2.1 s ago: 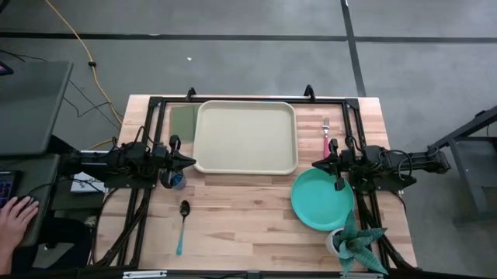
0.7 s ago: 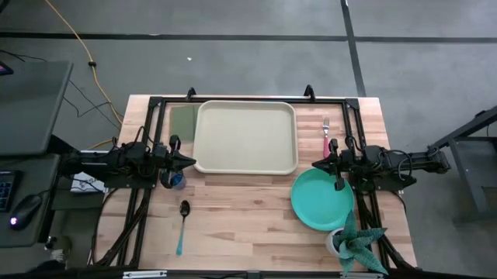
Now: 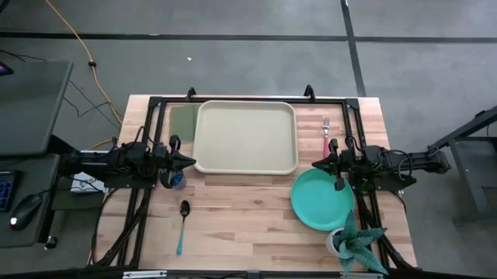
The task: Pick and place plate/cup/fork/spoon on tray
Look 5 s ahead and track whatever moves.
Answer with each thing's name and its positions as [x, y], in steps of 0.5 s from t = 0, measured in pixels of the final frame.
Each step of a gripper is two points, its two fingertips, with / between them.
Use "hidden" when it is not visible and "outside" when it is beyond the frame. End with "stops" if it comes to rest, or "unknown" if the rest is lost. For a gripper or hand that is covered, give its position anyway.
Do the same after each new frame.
beige tray: [245, 137] [245, 137] [245, 137] [245, 137] [245, 137] [245, 137] [245, 137] [245, 137] [246, 143] [247, 150] [249, 156]
robot's left gripper: [195, 162]/[195, 162] [195, 162]/[195, 162] [195, 162]/[195, 162] [195, 162]/[195, 162] [191, 154]/[191, 154] [198, 124]/[199, 126] [193, 124]/[201, 127] [194, 126]/[202, 128] [198, 128]/[204, 129] [203, 133]/[204, 133] [204, 139]/[204, 139]

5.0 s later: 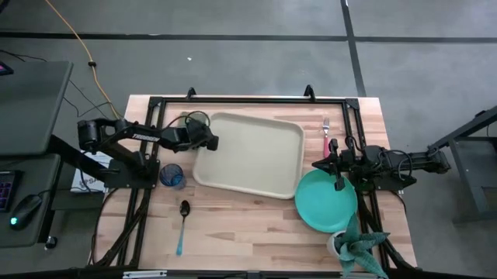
robot's left gripper: [204, 139]/[204, 139] [203, 138]/[205, 138] [205, 141]/[211, 142] [201, 129]/[207, 131] [198, 128]/[198, 128] [196, 126]/[196, 126] [198, 116]/[198, 116] [230, 139]/[230, 139] [220, 159]/[220, 159] [215, 157]/[215, 157] [214, 158]/[214, 158]
robot's right gripper: [312, 164]/[312, 164] [312, 164]/[312, 164] [312, 164]/[312, 164] [312, 164]/[312, 164] [312, 164]/[312, 164] [312, 164]/[312, 164] [312, 164]/[312, 164] [312, 164]/[312, 164] [327, 141]/[327, 141] [308, 159]/[311, 153] [321, 171]/[326, 162]

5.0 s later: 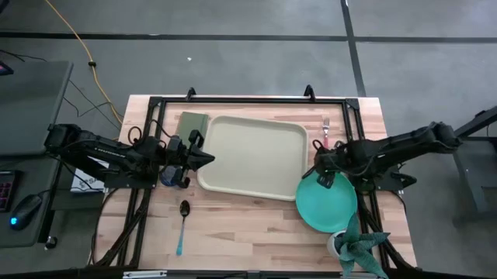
teal plate: [326, 201] [326, 201] [319, 199] [307, 198] [271, 181] [245, 145] [248, 152] stops
robot's right gripper: [321, 171]/[326, 162] [322, 175]/[326, 166] [326, 173]/[326, 172] [325, 173]/[325, 173] [289, 152]/[289, 152] [268, 131]/[268, 131] [270, 137]/[270, 137] [268, 139]/[268, 139] [268, 136]/[272, 133] [285, 131]/[292, 126] [287, 161]/[289, 159]

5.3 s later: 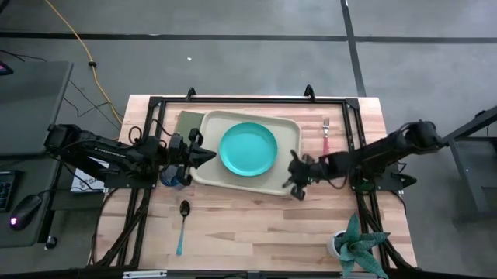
beige tray: [246, 153] [247, 153] [253, 153] [257, 153] stops
teal plate: [248, 149] [249, 149] [255, 150] stops
pink-handled fork: [326, 138] [326, 138] [326, 138] [326, 138] [326, 138] [326, 138] [326, 138] [316, 140] [292, 144] [268, 149] [256, 151]
robot's left gripper: [215, 154]/[215, 154] [216, 154]/[216, 154] [216, 154]/[216, 154] [216, 155]/[216, 155] [216, 155]/[216, 155] [216, 155]/[216, 155] [216, 155]/[216, 155] [216, 155]/[216, 155] [216, 155]/[216, 155] [224, 145]/[225, 153] [229, 136]/[233, 146]
robot's right gripper: [288, 180]/[288, 180] [292, 184]/[292, 184] [303, 180]/[303, 180] [302, 166]/[302, 166] [317, 144]/[320, 143] [318, 133]/[329, 133] [322, 136]/[330, 136] [322, 136]/[324, 136] [310, 134]/[310, 134] [270, 146]/[270, 145] [248, 146]/[249, 146]

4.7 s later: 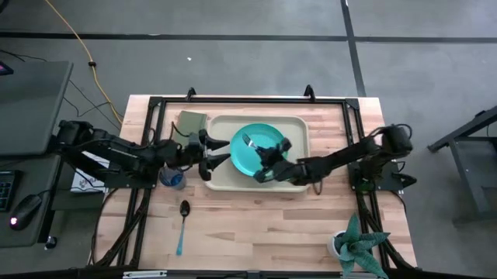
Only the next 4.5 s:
pink-handled fork: [258, 150] [255, 151] [251, 152] [249, 152] [248, 152] [230, 148] [214, 154] [221, 155] stops
robot's left gripper: [230, 143]/[231, 154] [229, 135]/[233, 143] [233, 135]/[238, 141] [236, 135]/[241, 140] [238, 137]/[238, 137] [228, 131]/[228, 131] [208, 139]/[208, 139] [224, 136]/[224, 136] [227, 137]/[227, 137] [229, 135]/[229, 135]
robot's right gripper: [256, 149]/[257, 149] [246, 149]/[246, 148] [244, 149]/[244, 148] [243, 149]/[244, 148] [243, 149]/[244, 148] [255, 153]/[262, 144] [287, 158]/[295, 149] [286, 161]/[294, 152] stops

